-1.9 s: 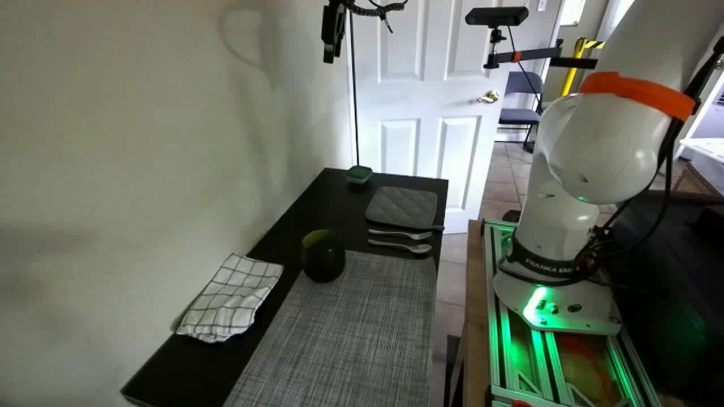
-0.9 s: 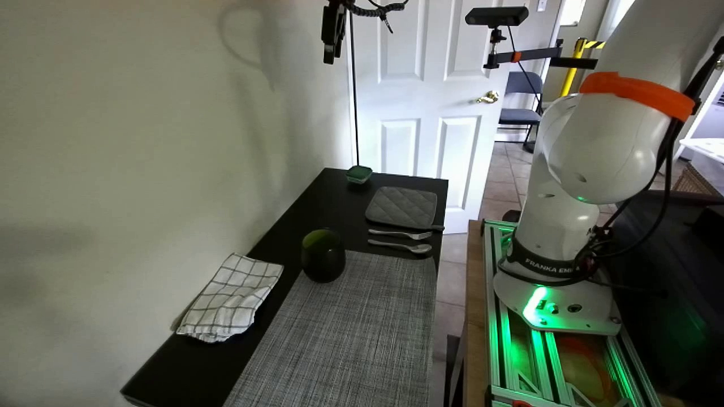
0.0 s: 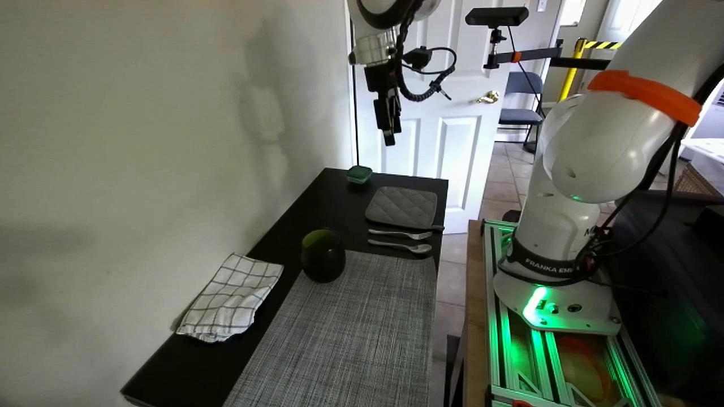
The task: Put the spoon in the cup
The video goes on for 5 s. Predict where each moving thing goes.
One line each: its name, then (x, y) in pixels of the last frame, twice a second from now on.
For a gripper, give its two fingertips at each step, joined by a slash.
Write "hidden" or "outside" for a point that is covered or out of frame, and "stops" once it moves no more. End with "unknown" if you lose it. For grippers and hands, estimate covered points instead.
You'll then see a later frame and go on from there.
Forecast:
metal spoon: (402, 245) (402, 245) (402, 245) (402, 245) (402, 245) (402, 245) (401, 248) (400, 250) (393, 245) (378, 225) (360, 211)
gripper: (397, 132)/(391, 145) (387, 169)/(381, 186) (380, 171)/(374, 188) (396, 202)/(390, 221) (408, 231)/(404, 248) (399, 237)/(393, 257) (396, 246)/(393, 258) (395, 252)/(395, 254) (388, 245)/(388, 247) (374, 225)/(373, 227) (357, 212)/(357, 214)

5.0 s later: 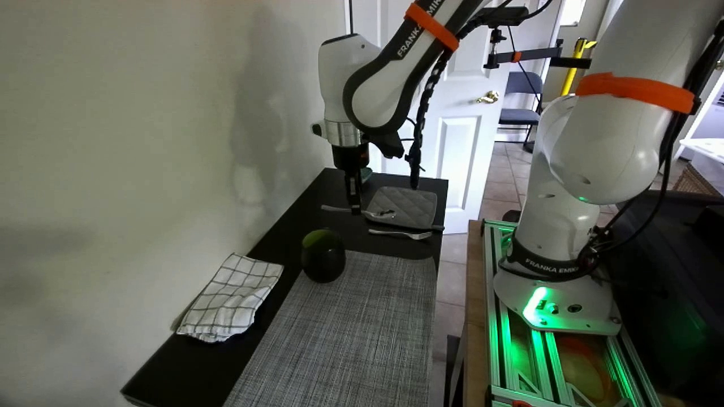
metal spoon: (360, 211) (351, 204) (343, 197) (336, 191) hidden hidden hidden hidden hidden hidden hidden
gripper: (357, 212)/(357, 214) (344, 202)/(345, 204) (335, 192)/(337, 194) (340, 185)/(342, 186) (330, 200)/(333, 202) (319, 207)/(322, 208) (322, 217)/(325, 218) (323, 228)/(326, 228) (320, 235)/(323, 235) (313, 235)/(320, 236) (295, 232)/(323, 237)

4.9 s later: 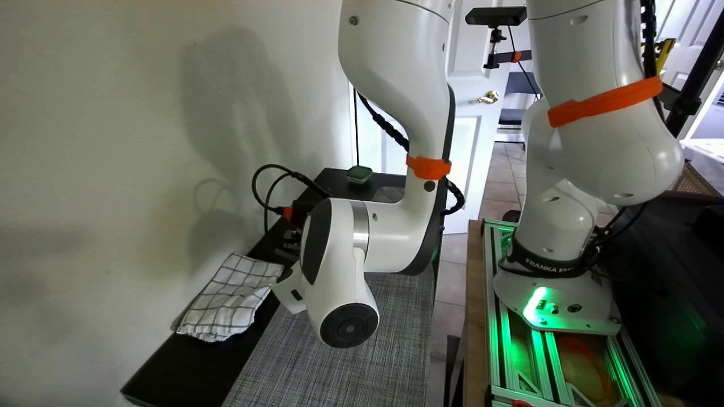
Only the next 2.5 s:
gripper: (296, 233)/(322, 237) (289, 221)/(325, 230) (290, 206)/(323, 224) (294, 190)/(320, 214) (312, 184)/(329, 207) (322, 183)/(330, 202)

